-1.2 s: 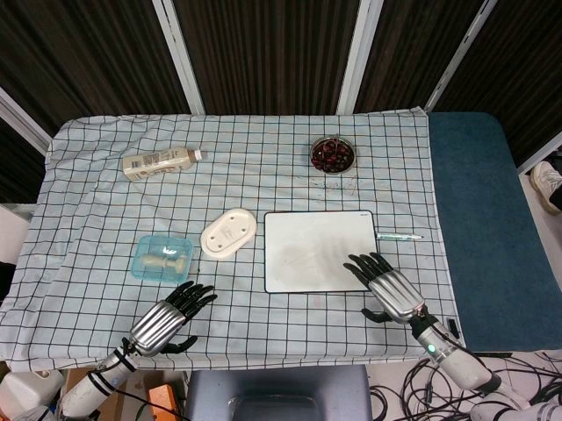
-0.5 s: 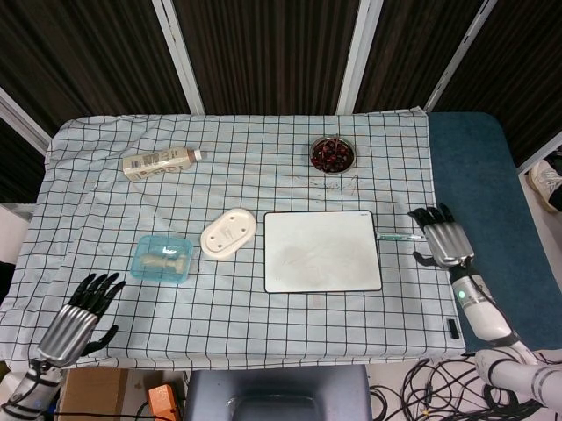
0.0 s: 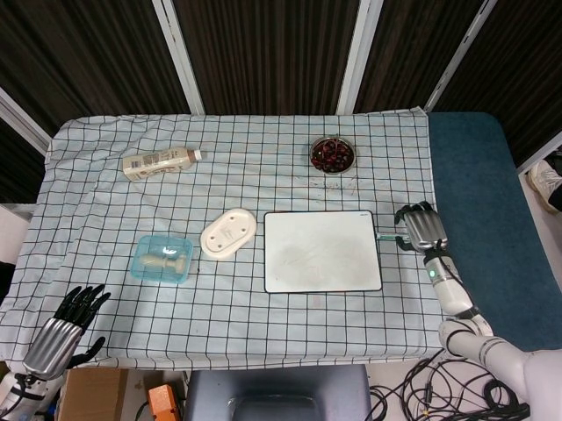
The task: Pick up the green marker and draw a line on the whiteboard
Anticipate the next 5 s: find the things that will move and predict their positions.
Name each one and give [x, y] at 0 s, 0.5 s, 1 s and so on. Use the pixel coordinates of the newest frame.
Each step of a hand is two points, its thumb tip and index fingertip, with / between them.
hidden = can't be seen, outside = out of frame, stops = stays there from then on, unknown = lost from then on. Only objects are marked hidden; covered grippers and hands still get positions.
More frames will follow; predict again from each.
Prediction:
green marker: [400, 237] [400, 237] [399, 237] [398, 239] [397, 240] [396, 238] [378, 236] [341, 242] [323, 249] [324, 250] [331, 250]
right robot hand: [397, 238]/[396, 222] [393, 240]/[393, 227] [393, 240]/[392, 230] [391, 241]/[391, 232] [390, 242]/[390, 234] [389, 241]/[389, 232] [371, 238]/[372, 230] [335, 244]/[336, 235] [316, 252]/[318, 243] [318, 253]/[319, 243] [325, 252]/[326, 243]

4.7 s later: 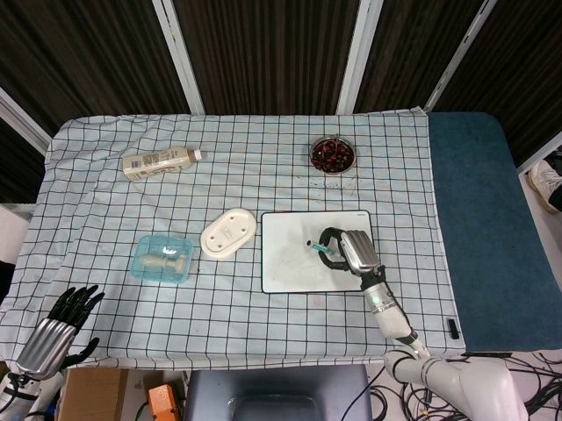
green marker: [326, 250] [334, 249] [343, 248] [328, 256] [323, 259] [325, 259] [337, 259] [351, 257] [378, 249] [422, 259] [425, 253]
right robot hand: [320, 253]/[321, 243] [329, 251]/[330, 242] [339, 250]/[340, 241] [323, 258]/[324, 250] [318, 262]/[319, 253] [320, 262]/[320, 253] [332, 262]/[332, 253] [346, 259]/[347, 251] [372, 253]/[372, 244] [418, 263]/[416, 253] [433, 279]/[428, 236]

